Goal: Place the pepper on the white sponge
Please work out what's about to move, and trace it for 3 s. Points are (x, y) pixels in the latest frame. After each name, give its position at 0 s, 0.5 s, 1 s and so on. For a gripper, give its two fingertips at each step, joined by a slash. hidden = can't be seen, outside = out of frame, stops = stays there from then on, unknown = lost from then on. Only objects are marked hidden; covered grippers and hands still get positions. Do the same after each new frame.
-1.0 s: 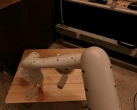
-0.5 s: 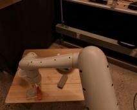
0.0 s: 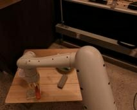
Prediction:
red pepper: (38, 93) (36, 92) (35, 92) (33, 92) stops
robot's right gripper: (36, 88)/(34, 89) (34, 88)/(32, 88) (32, 88)/(30, 88) (31, 88)/(29, 88) (33, 88)/(27, 89) (36, 87)/(25, 90) (37, 87)/(25, 90)

